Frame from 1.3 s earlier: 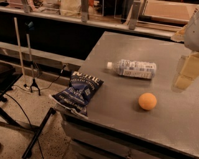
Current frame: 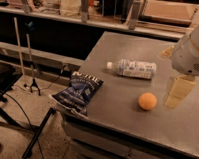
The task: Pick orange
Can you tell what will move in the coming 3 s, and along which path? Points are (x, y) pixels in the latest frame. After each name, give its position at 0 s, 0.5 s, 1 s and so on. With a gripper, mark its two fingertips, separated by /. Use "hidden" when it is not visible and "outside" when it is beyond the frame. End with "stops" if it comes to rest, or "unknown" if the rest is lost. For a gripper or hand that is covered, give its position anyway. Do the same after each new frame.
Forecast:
orange: (147, 101) (147, 101) (147, 101) (147, 101) (147, 101) (152, 98) (157, 95)
robot gripper: (169, 107)/(159, 56) (160, 117)/(150, 68) (155, 119)/(146, 77) (151, 117)/(145, 84) (147, 114)/(144, 92) (152, 110)/(148, 90) (156, 106)/(151, 88)

